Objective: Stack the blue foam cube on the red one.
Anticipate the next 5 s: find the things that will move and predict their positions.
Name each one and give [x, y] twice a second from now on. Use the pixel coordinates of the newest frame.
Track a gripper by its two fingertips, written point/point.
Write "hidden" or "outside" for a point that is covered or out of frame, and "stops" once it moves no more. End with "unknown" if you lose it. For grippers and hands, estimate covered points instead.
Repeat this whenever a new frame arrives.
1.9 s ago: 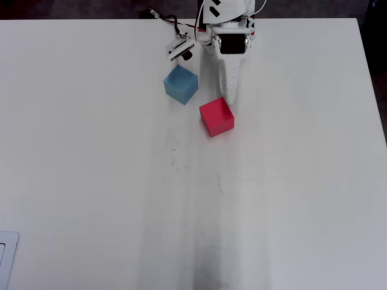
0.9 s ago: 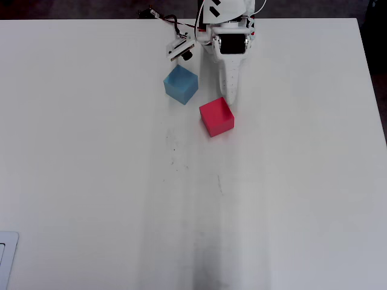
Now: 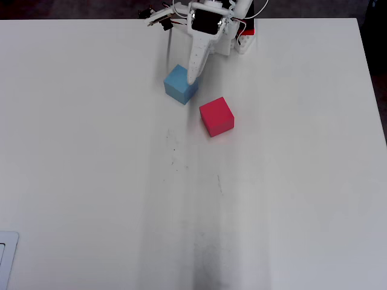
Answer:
blue foam cube: [181, 85] [181, 85] [181, 85] [181, 85] [181, 85] [181, 85] [181, 85] [180, 85] [181, 92] [193, 92] [207, 91]
white robot gripper: [190, 84]/[192, 79] [189, 84]/[188, 77] [188, 84]/[184, 74] [187, 84]/[180, 71] [188, 88]/[178, 72] [189, 92]/[176, 74] [192, 94]/[175, 76] [190, 94]/[175, 77] [188, 103]/[178, 84] [195, 106]/[191, 85] [205, 106]/[206, 84]

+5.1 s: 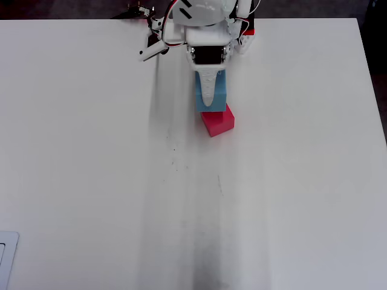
blue foam cube: [210, 91] [212, 101] [212, 105] stops
white robot gripper: [207, 106]/[209, 83] [209, 116]/[211, 93] [210, 120]/[211, 96] [211, 121]/[211, 95] [216, 117]/[214, 92] [225, 109]/[219, 88] [233, 101]/[225, 85] [237, 99]/[227, 86] [238, 102]/[228, 90] [239, 104]/[229, 94] [239, 105]/[229, 95]

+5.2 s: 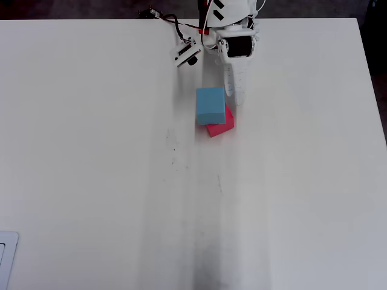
white robot gripper: [239, 105]/[229, 95] [239, 107]/[228, 98] [238, 109]/[227, 101] [238, 110]/[228, 102] stops

